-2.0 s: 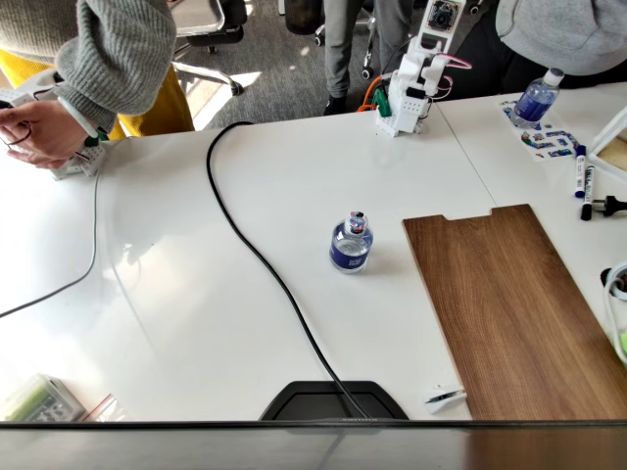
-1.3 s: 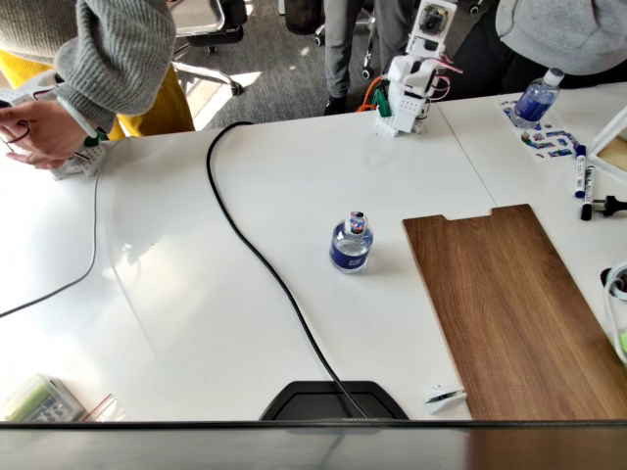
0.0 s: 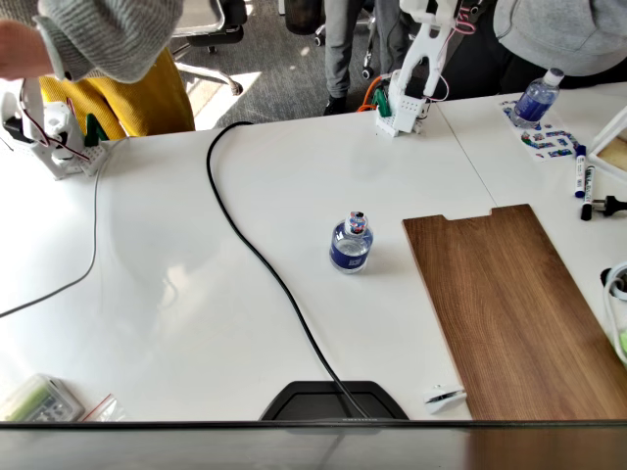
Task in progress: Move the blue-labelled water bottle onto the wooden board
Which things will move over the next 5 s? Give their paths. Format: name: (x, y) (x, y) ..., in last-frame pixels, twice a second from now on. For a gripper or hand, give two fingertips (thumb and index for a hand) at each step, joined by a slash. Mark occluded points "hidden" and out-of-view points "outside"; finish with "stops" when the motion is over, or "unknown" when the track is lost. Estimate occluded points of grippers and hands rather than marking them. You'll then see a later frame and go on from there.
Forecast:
white robot gripper: outside (394, 85)/(402, 87) (379, 127)/(391, 132) (371, 157)/(402, 172) (362, 170)/(401, 193) (362, 174)/(408, 188) (349, 186)/(394, 201) (336, 198)/(381, 214) (323, 211)/(368, 227) (331, 224)/(376, 237) (338, 237)/(384, 248)

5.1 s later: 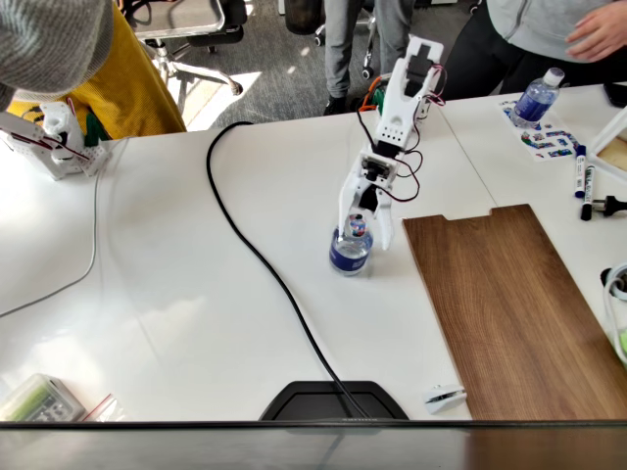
blue-labelled water bottle: (351, 246) (350, 247) (350, 247) (348, 245) (344, 243) (351, 232) (363, 214) (408, 208) (452, 202) (476, 205) (495, 211)
white robot gripper: (340, 240)/(385, 250) (327, 233)/(366, 248) (329, 235)/(367, 249) (331, 236)/(363, 247) (332, 237)/(356, 245) (339, 221)/(363, 229) (348, 195)/(375, 203) (399, 192)/(427, 196) (451, 188)/(479, 189) (479, 196)/(507, 194) (504, 204)/(529, 200)
hand (operator's, with wristwatch) on the left: outside outside outside outside outside outside outside outside (0, 102)/(2, 121) (2, 97)/(11, 130) (4, 91)/(21, 140)

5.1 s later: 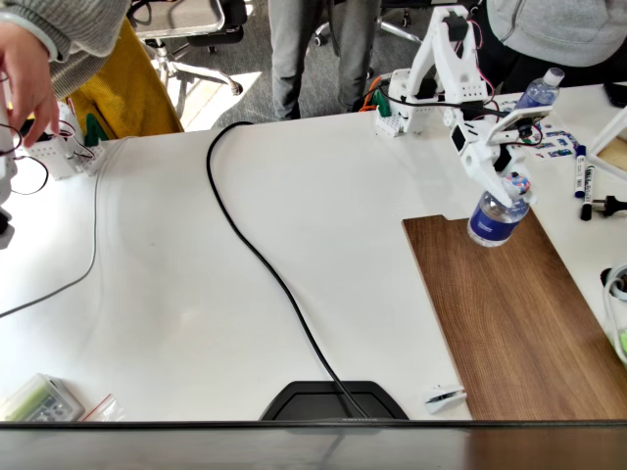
blue-labelled water bottle: (499, 212) (494, 226) (490, 233) (487, 236) stops
white robot gripper: (509, 206)/(533, 202) (506, 225)/(529, 220) (505, 233)/(526, 228) (504, 235)/(523, 231) (499, 233)/(524, 228) (494, 232)/(525, 225) (490, 228)/(523, 221) (493, 219)/(515, 214) (495, 209)/(506, 207) (495, 198)/(502, 196) (479, 177)/(486, 175)
hand (operator's, with wristwatch) on the left: (4, 90)/(24, 142) (6, 100)/(23, 145) (7, 109)/(25, 152) (10, 116)/(28, 157) (9, 116)/(28, 157) (8, 116)/(28, 157) (7, 113)/(26, 154) (6, 102)/(22, 144) (4, 91)/(17, 133) (3, 80)/(13, 122) (4, 63)/(14, 107)
far-left hand (operator's, on the control handle): outside outside outside (22, 281)/(12, 304) (21, 279)/(21, 297) (20, 276)/(31, 290) (20, 274)/(38, 285) outside outside outside outside

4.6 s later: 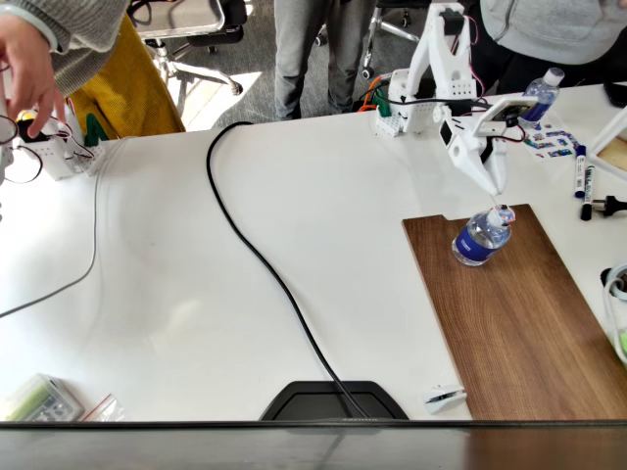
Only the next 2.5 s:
white robot gripper: (495, 195)/(502, 193) (475, 172)/(482, 170) (452, 149)/(458, 147) (441, 139)/(448, 136) (433, 137)/(439, 135) (431, 133)/(437, 131)
hand (operator's, with wristwatch) on the left: (3, 78)/(13, 119) (4, 59)/(14, 104) (15, 55)/(52, 108) (45, 70)/(72, 113) (77, 68)/(100, 111) outside

